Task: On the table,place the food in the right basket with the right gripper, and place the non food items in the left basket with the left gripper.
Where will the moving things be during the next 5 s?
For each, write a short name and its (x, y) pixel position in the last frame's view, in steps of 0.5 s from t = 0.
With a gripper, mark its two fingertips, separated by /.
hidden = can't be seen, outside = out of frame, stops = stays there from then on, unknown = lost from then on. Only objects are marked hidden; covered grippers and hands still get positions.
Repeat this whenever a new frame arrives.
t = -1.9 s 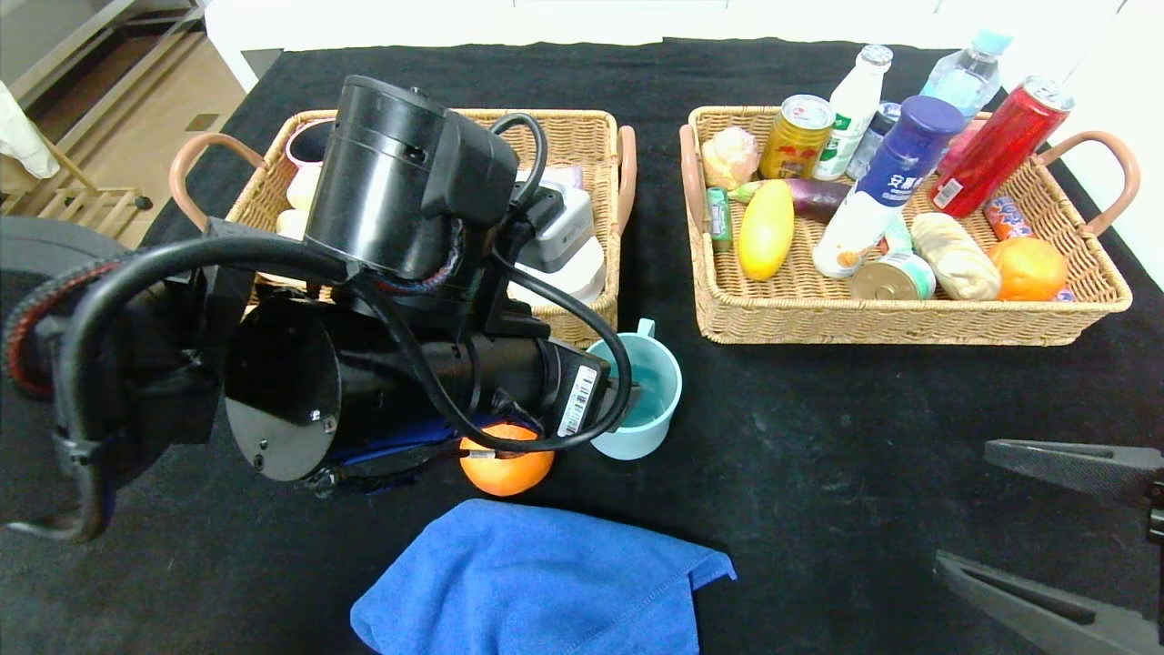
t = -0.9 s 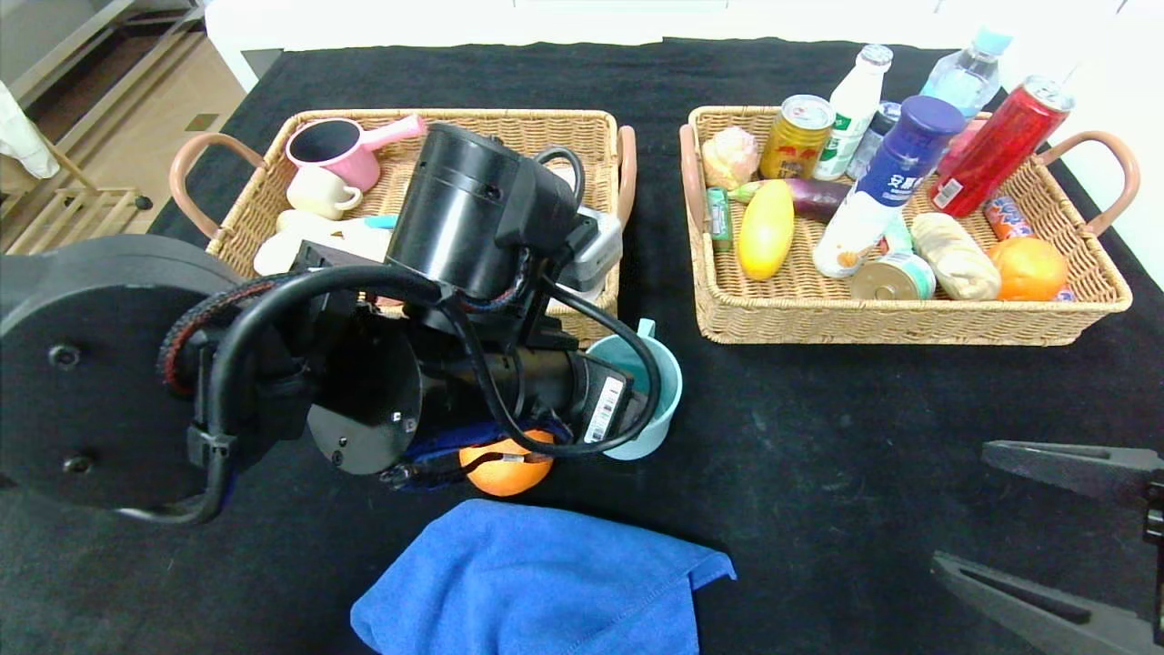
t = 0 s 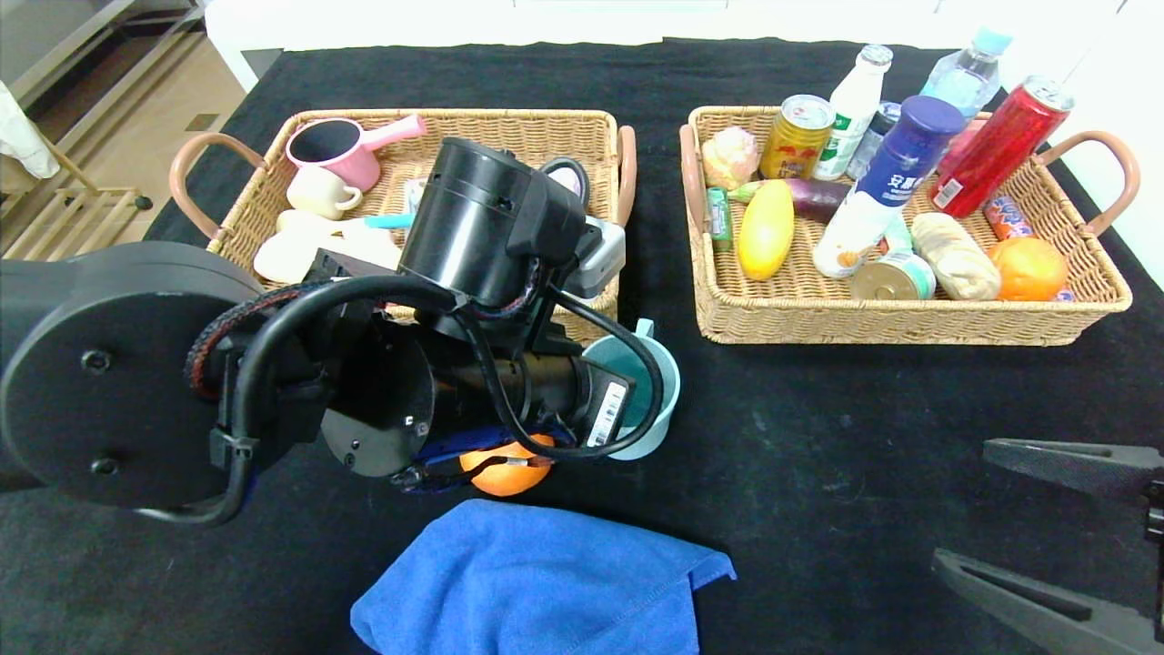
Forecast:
teal cup: (629, 393) (631, 405) (630, 401) (628, 396) (587, 335) (536, 261) (462, 229) (382, 207) (336, 201) (340, 217) (344, 232)
left gripper: (600, 400)/(584, 395) (599, 405)/(586, 400) (598, 399)/(584, 394) (597, 393)/(582, 387) (552, 331)/(535, 327) (497, 255)/(477, 253) (427, 223)/(409, 222) (353, 202)/(339, 202) (315, 189)/(299, 190) (331, 187)/(305, 193) (347, 186)/(311, 196)

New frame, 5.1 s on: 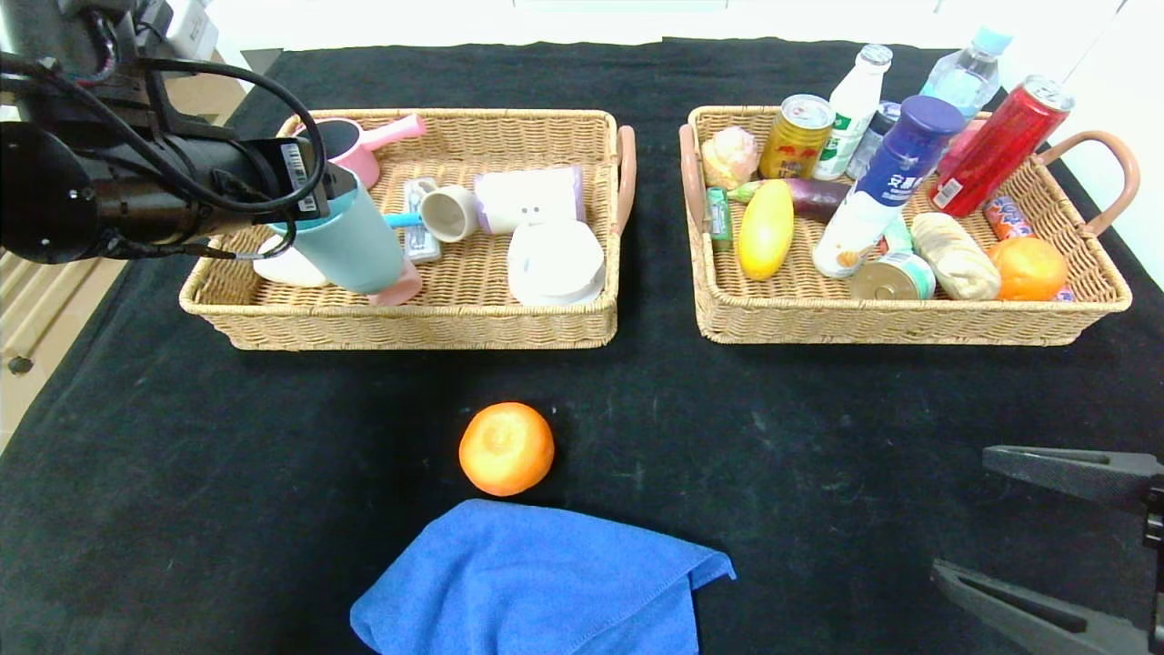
teal cup: (346, 237) (291, 264) stops
left gripper: (351, 186)/(313, 196) (355, 177)/(318, 172) (423, 289)/(386, 281) (471, 437)/(430, 432) (491, 505)/(440, 492) (515, 557)/(455, 537) (529, 590)/(463, 562) (536, 613)/(463, 579) (526, 607)/(473, 584) (506, 597)/(485, 587) (502, 591)/(487, 583)
right gripper: (933, 566)/(982, 455) (931, 568)/(980, 457) (928, 570)/(979, 460) (923, 571)/(974, 462) (917, 574)/(968, 465) stops

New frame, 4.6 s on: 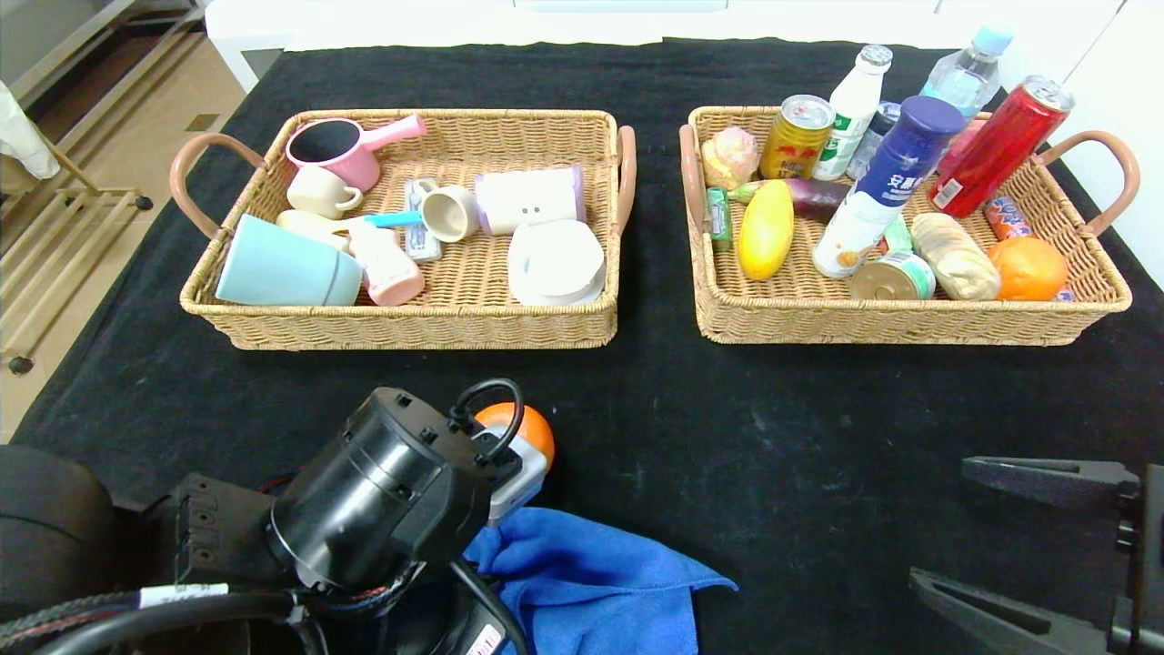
blue cloth: (555, 588) (556, 586) (573, 571) (562, 500) (509, 362) (439, 270) (405, 200) (416, 189) (427, 187) (438, 212) (442, 231)
left gripper: (502, 595)/(487, 588) (502, 589)/(487, 582) (516, 540)/(502, 533) (510, 447)/(500, 440) (473, 306)/(464, 298) (410, 197)/(403, 190) (377, 113)/(370, 106) (395, 104)/(386, 97) (412, 112)/(402, 107) (430, 180)/(420, 175) (450, 245)/(436, 239)

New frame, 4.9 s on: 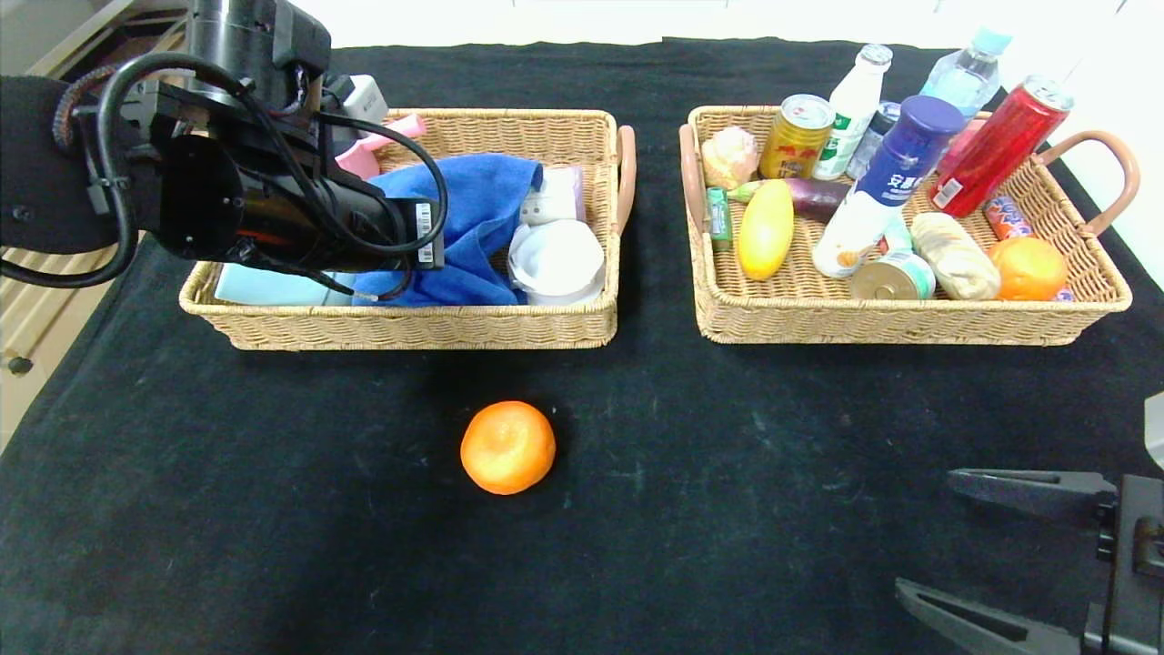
left gripper: (447, 244)/(436, 238) (457, 250)/(434, 239) (467, 256)/(432, 240) (472, 263)/(426, 243) (502, 326)/(451, 304) (548, 418)/(474, 390) (561, 458)/(461, 424) (567, 462)/(458, 434) (566, 461)/(458, 435) (551, 458)/(464, 437) (553, 456)/(465, 433)

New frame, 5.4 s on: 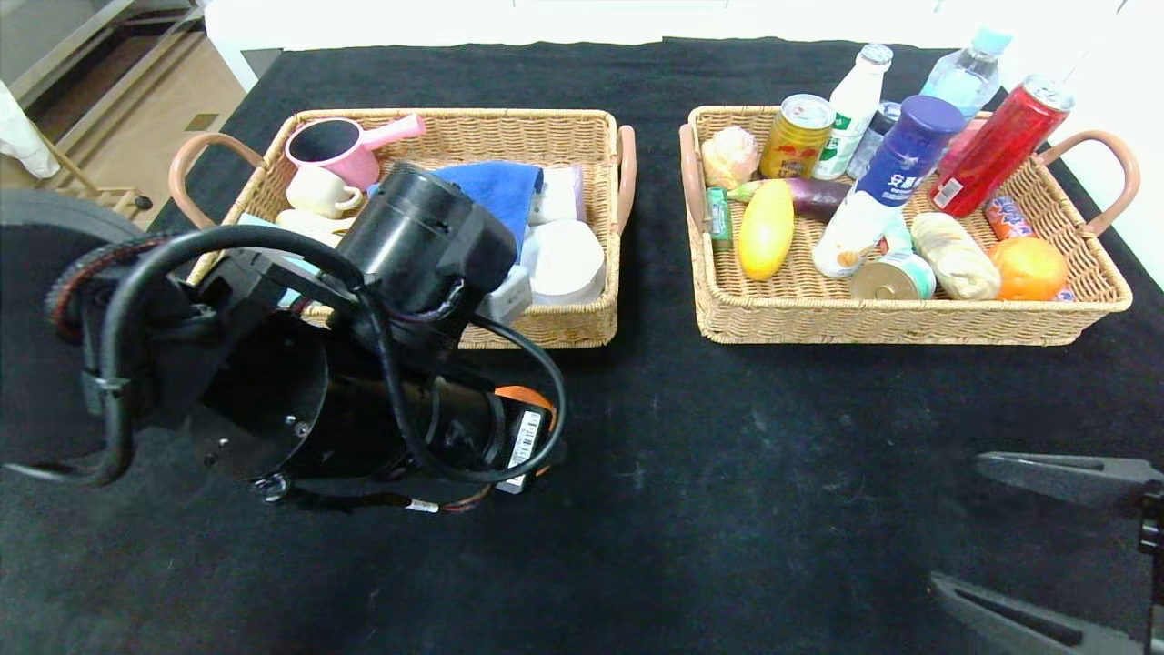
orange: (515, 433) (607, 412) (696, 397) (748, 422) (758, 430) stops
left gripper: (560, 449)/(469, 424) (653, 429)/(562, 401) (741, 415)/(651, 386) (792, 438)/(704, 409) (801, 444)/(714, 417) (797, 446)/(711, 420) (810, 452)/(703, 419) (822, 457)/(696, 417) (794, 458)/(659, 413) (706, 453)/(578, 404) (612, 450)/(495, 394)
right gripper: (929, 579)/(977, 460) (980, 518)/(1034, 414) (1031, 464)/(1090, 373) (1067, 449)/(1123, 360) (1036, 431)/(1106, 358) (1010, 431)/(1082, 364) (1012, 433)/(1084, 364) (1014, 434)/(1086, 364) (1010, 441)/(1083, 370) (998, 456)/(1070, 385) (984, 475)/(1056, 405)

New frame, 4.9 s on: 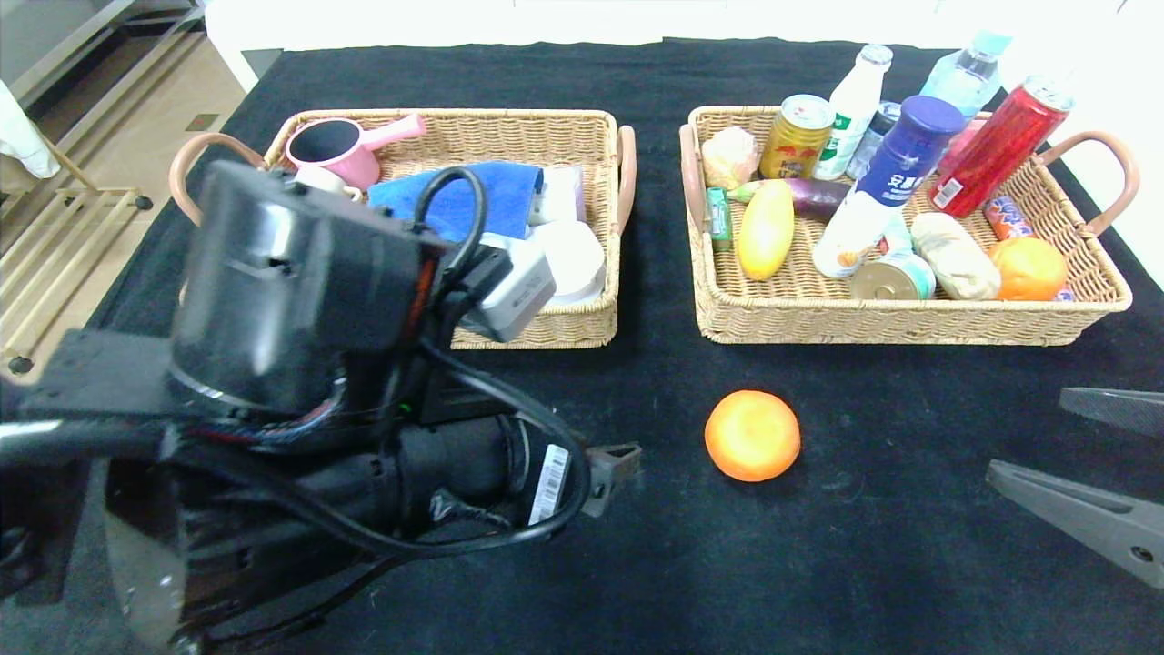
left gripper: (642, 449)/(518, 397) (531, 451)/(430, 388) (509, 451)/(411, 389) (495, 446)/(397, 384) (486, 439)/(386, 376) (481, 436)/(380, 372) stops
right gripper: (989, 468)/(1060, 397) (969, 495)/(1043, 427) (936, 456)/(1027, 399) (857, 429)/(944, 382) (771, 417)/(848, 382) (742, 419)/(836, 394) (712, 421)/(825, 407) (692, 423)/(817, 418) (686, 427)/(815, 425) (698, 430)/(802, 430) (704, 431)/(797, 431)

